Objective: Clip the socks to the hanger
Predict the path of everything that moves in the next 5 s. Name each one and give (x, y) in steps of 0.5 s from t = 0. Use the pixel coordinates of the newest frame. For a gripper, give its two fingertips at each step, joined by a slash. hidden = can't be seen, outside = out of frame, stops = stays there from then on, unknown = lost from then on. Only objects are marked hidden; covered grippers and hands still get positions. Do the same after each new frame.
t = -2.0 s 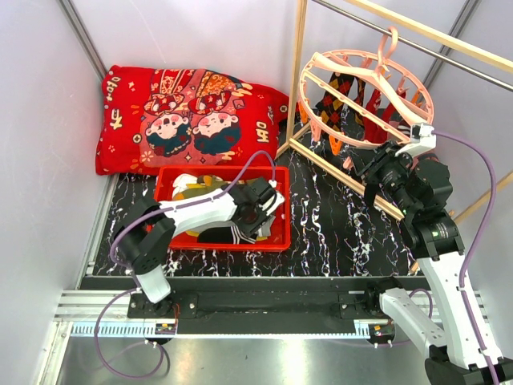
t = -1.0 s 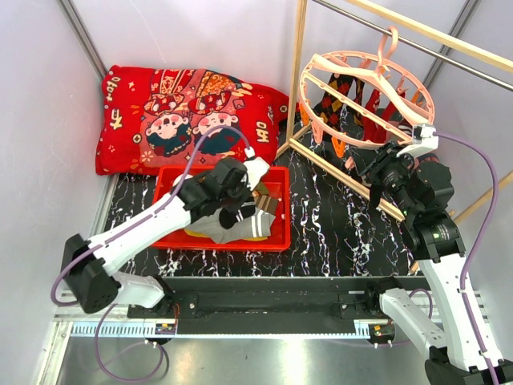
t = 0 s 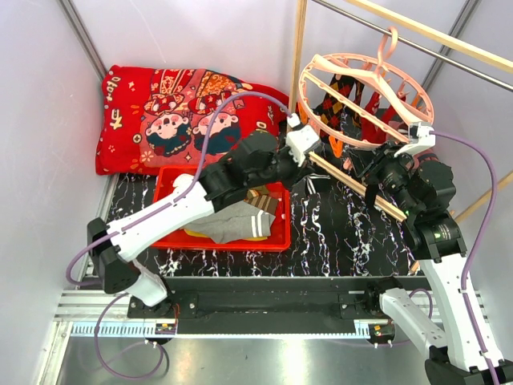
black sock with white stripes: (308, 184) (329, 184) (332, 182) (332, 180) (334, 178) (337, 178) (340, 177) (349, 178) stops
robot's left gripper: (313, 170)/(313, 170) (328, 170)/(328, 170) (330, 167)/(330, 167) (330, 166)/(330, 166) (333, 162)/(333, 162) (338, 163)/(338, 163) (339, 164)/(339, 164) (331, 165)/(339, 175) (312, 150)/(327, 168) (324, 141)/(336, 158) (339, 143)/(341, 147)
robot's right gripper: (351, 150)/(355, 150) (348, 151)/(352, 151) (347, 151)/(351, 151) (347, 151)/(351, 151) (346, 152)/(350, 151) (346, 151)/(350, 151) (343, 152)/(355, 151) (346, 152)/(360, 151) (353, 149)/(368, 149) (355, 150)/(370, 150) (357, 153)/(373, 153)

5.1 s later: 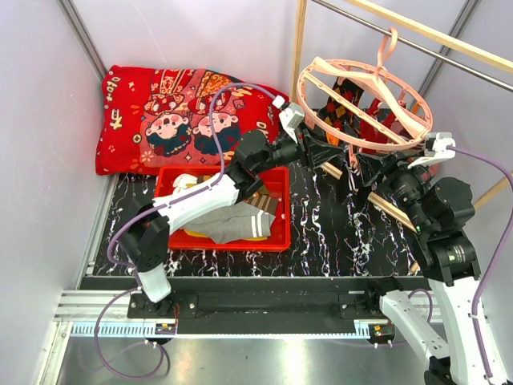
black sock with white stripes: (350, 178) (365, 177) (362, 179) (369, 182) (372, 182) (369, 179) stops
robot's left gripper: (340, 144)/(343, 148) (348, 154)/(352, 159) (349, 155)/(354, 160) (350, 157)/(355, 162) (348, 160)/(355, 168) (334, 153)/(347, 174) (350, 156)/(357, 172) (358, 160)/(360, 165) stops
robot's right gripper: (359, 153)/(374, 153) (355, 152)/(369, 151) (352, 154)/(364, 157) (354, 153)/(363, 156) (357, 154)/(358, 154) (355, 152)/(356, 152) (354, 151)/(356, 151) (355, 149)/(356, 148) (350, 151)/(364, 149) (347, 151)/(365, 151) (346, 149)/(359, 150)

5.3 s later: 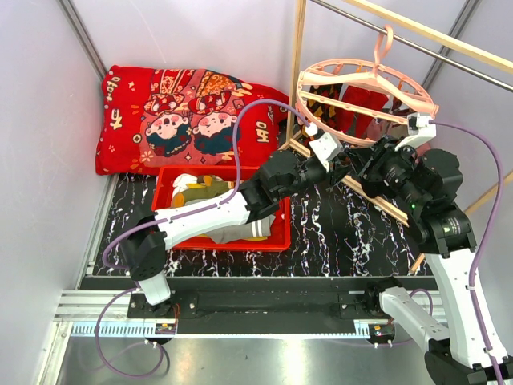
grey sock with white stripes: (232, 223) (232, 223) (232, 223) (232, 223) (232, 223) (232, 224) (233, 225) (237, 223) (258, 201) (286, 192) (324, 192)
robot's left gripper: (356, 161)/(358, 164) (348, 162)/(357, 175) (290, 166)/(307, 184) (256, 204)/(264, 218) (258, 217)/(264, 229) (259, 224)/(260, 226) (260, 225)/(260, 225) (258, 203)/(258, 203) (267, 179)/(267, 179) (289, 170)/(289, 170) (331, 176)/(331, 176)

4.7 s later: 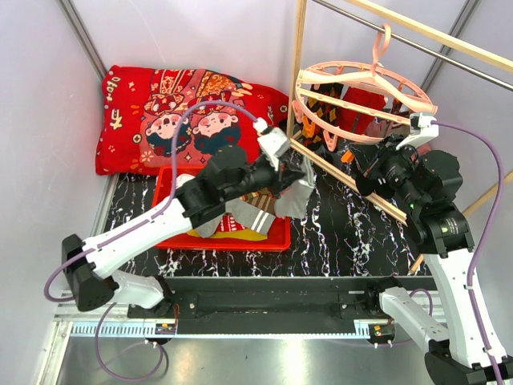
black sock with white stripes: (368, 176) (372, 177) (369, 177) (368, 177) (371, 177) (371, 177) (375, 177) (375, 176) (374, 176) (378, 175) (382, 175)
grey sock with white stripes: (297, 192) (331, 193) (331, 193) (332, 188) (332, 188) (344, 187) (349, 184) (354, 184) (351, 186) (354, 187) (360, 188)
robot's left gripper: (304, 173)/(304, 173) (336, 172)/(336, 172) (339, 171)/(339, 171) (340, 165)/(340, 165) (340, 164)/(340, 164) (334, 162)/(342, 170) (315, 147)/(329, 161) (331, 149)/(341, 164) (341, 143)/(347, 152) (346, 147)/(348, 151) (346, 151)/(349, 156)
robot's right gripper: (355, 145)/(356, 145) (354, 145)/(355, 145) (354, 145)/(355, 145) (352, 145)/(353, 145) (347, 146)/(357, 145) (348, 145)/(363, 145) (354, 143)/(370, 144) (355, 143)/(373, 144) (356, 144)/(374, 144) (358, 146)/(376, 146) (355, 146)/(370, 145)

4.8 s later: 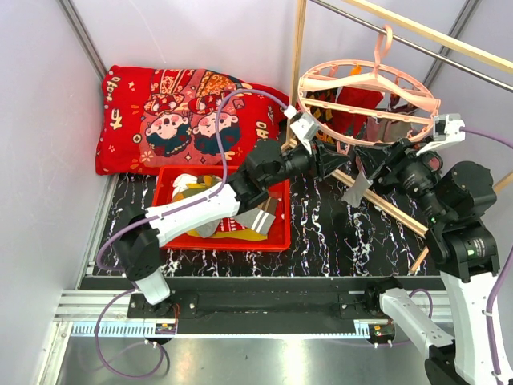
grey sock with white stripes: (358, 187) (364, 189) (369, 192) stops
robot's left gripper: (345, 151)/(348, 155) (346, 155)/(351, 159) (348, 155)/(352, 159) (351, 157)/(354, 160) (351, 155)/(355, 160) (307, 162)/(322, 180) (263, 196)/(275, 217) (261, 205)/(268, 224) (260, 213)/(263, 226) (262, 222)/(262, 222) (260, 200)/(260, 200)
robot's right gripper: (357, 145)/(374, 143) (345, 149)/(358, 150) (349, 152)/(363, 155) (346, 146)/(359, 150) (350, 146)/(357, 147) (352, 146)/(358, 147) stops

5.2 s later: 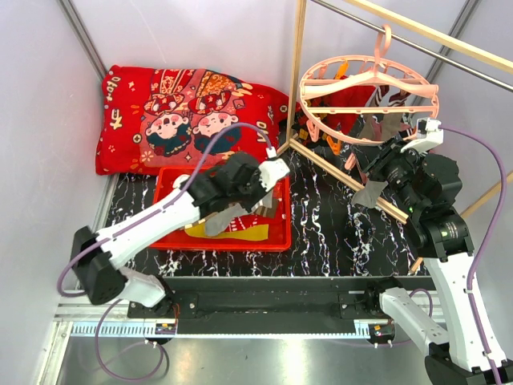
grey sock with white stripes: (236, 212) (293, 193) (320, 181) (330, 178) (335, 177) (337, 178) (340, 178) (348, 170) (348, 173) (351, 172) (345, 181)
robot's left gripper: (261, 197)/(261, 197) (296, 178)/(296, 178) (325, 171)/(325, 171) (331, 163)/(331, 163) (335, 161)/(335, 161) (340, 161)/(340, 161) (341, 163)/(343, 164) (320, 158)/(330, 168) (317, 139)/(329, 153) (329, 143)/(337, 155) (339, 144)/(343, 152)
robot's right gripper: (356, 147)/(360, 148) (356, 145)/(361, 146) (355, 142)/(359, 143) (353, 142)/(357, 142) (352, 142)/(356, 142) (350, 142)/(356, 143) (352, 142)/(367, 144) (363, 139)/(382, 143) (365, 139)/(385, 143) stops

